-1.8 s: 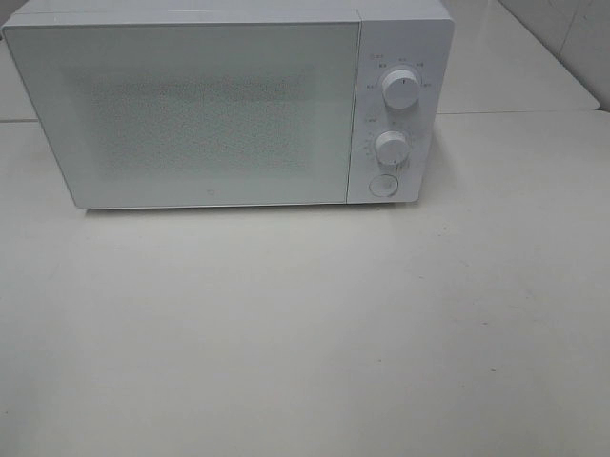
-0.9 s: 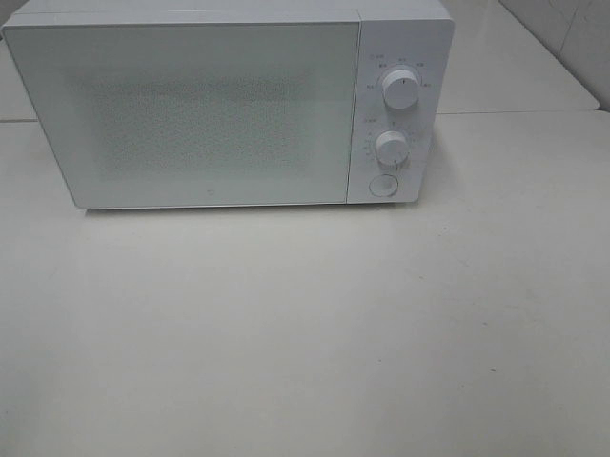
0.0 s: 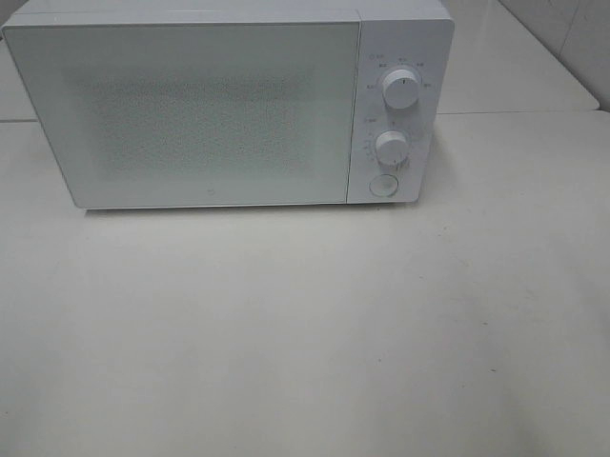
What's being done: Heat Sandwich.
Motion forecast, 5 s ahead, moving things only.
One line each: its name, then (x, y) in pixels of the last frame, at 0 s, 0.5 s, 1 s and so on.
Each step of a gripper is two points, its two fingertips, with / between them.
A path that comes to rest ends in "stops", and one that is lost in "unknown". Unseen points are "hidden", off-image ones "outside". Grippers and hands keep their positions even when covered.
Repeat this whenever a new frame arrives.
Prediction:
black robot gripper: outside outside (446, 171)/(450, 181) (427, 206)/(429, 213) (397, 199)/(399, 206) (390, 178)/(391, 185) (392, 181)/(393, 188) (389, 184)/(390, 191) (384, 185)/(385, 191) (380, 184)/(381, 190) (377, 181)/(378, 187)

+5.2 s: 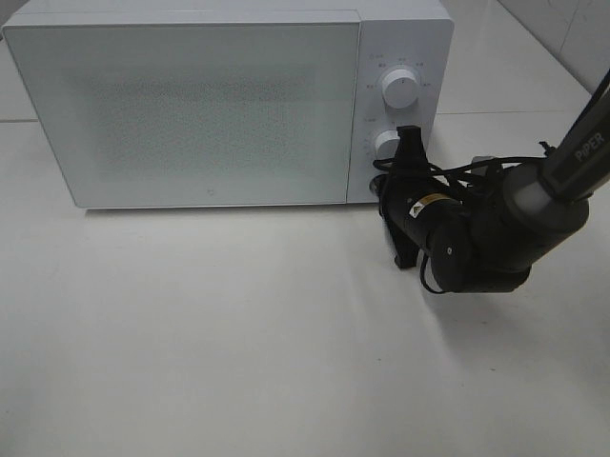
white microwave door: (198, 116) (179, 151) (139, 190) (118, 203) stops
black robot gripper: (376, 181)/(376, 187) (374, 180)/(375, 186) (373, 180)/(374, 186) (373, 180)/(374, 186) (373, 180)/(374, 186) (376, 179)/(377, 185) (385, 169)/(386, 175) (395, 183)/(396, 189) (408, 189)/(412, 193) (437, 246)/(441, 242) (469, 309)/(473, 303)

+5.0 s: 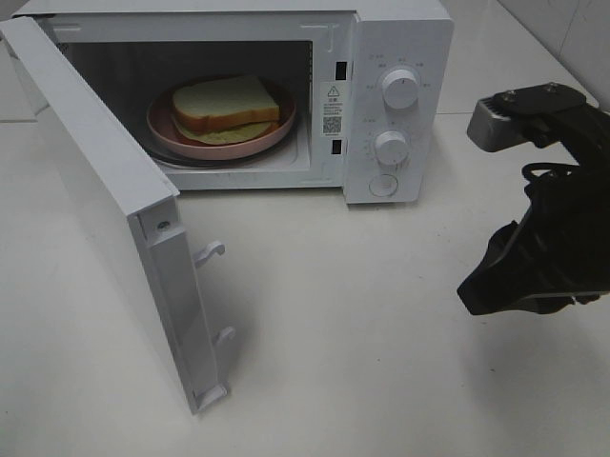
black robot gripper: (471, 313)/(475, 308) (492, 284)/(509, 248) (516, 281)/(500, 187) (492, 299)/(452, 209) (404, 254)/(382, 175) (338, 219)/(325, 148) (307, 208)/(299, 142) (276, 198)/(272, 135) (263, 192)/(260, 132) stops

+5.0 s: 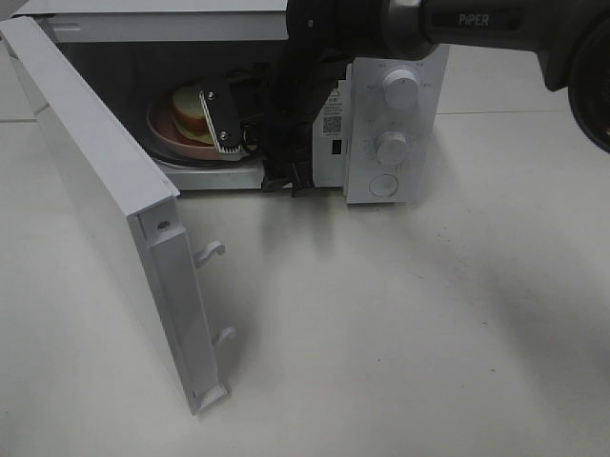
pink plate with sandwich: (221, 118) (221, 118) (221, 118) (221, 118) (222, 119) (221, 120) (227, 119) (233, 120) (232, 124) (231, 128) (228, 135)
black robot gripper: (262, 189)/(260, 129) (261, 169)/(257, 113) (259, 172)/(256, 118) (257, 176)/(254, 123) (254, 179)/(252, 127) (252, 178)/(251, 131) (253, 169)/(252, 139) (254, 161)/(252, 146) (252, 165)/(251, 150) (250, 169)/(249, 154) (251, 177)/(248, 162)

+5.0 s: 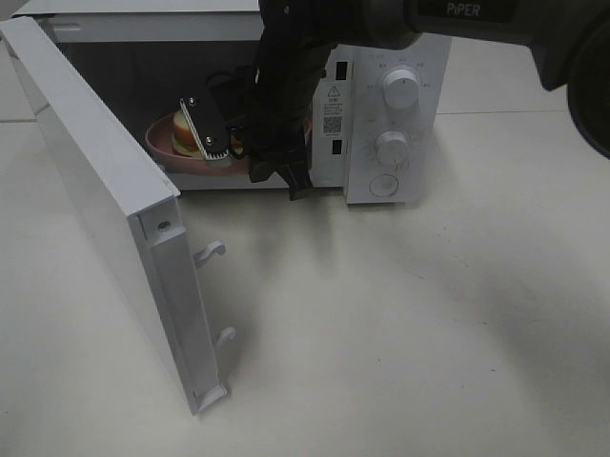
white microwave door: (116, 204) (116, 204) (113, 207) (109, 211) (105, 214) stops
pink plate with sandwich: (228, 135) (214, 135) (207, 145) (200, 155) (210, 165) (250, 184) (301, 209) (361, 228) (460, 225) (559, 222) (605, 228)
black robot gripper: (251, 177)/(248, 162) (238, 175)/(236, 162) (235, 187)/(234, 174) (233, 200)/(231, 186) (256, 212)/(254, 197) (309, 231)/(308, 216) (371, 256)/(371, 240) (434, 275)/(434, 258) (500, 270)/(500, 253) (566, 264)/(566, 248) (603, 269)/(603, 253)

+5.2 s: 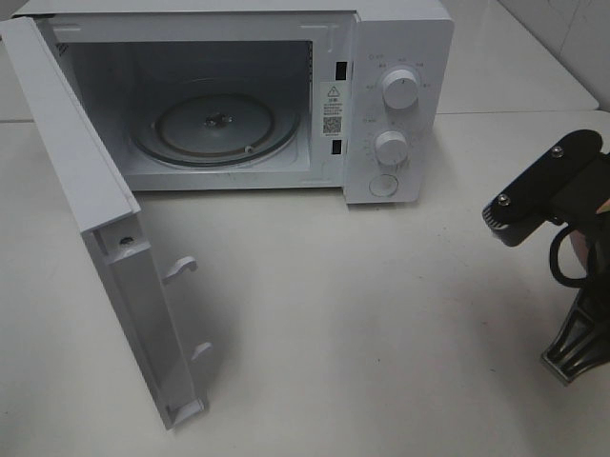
pink plate with sandwich: (608, 233) hidden hidden hidden (608, 276) stops
black robot gripper: (608, 273)/(608, 258) (608, 235)/(608, 222) (608, 248)/(608, 234) (608, 288)/(608, 277) (604, 303)/(608, 292) (580, 287)/(608, 264) (568, 244)/(608, 216) (580, 187)/(608, 164) outside outside outside

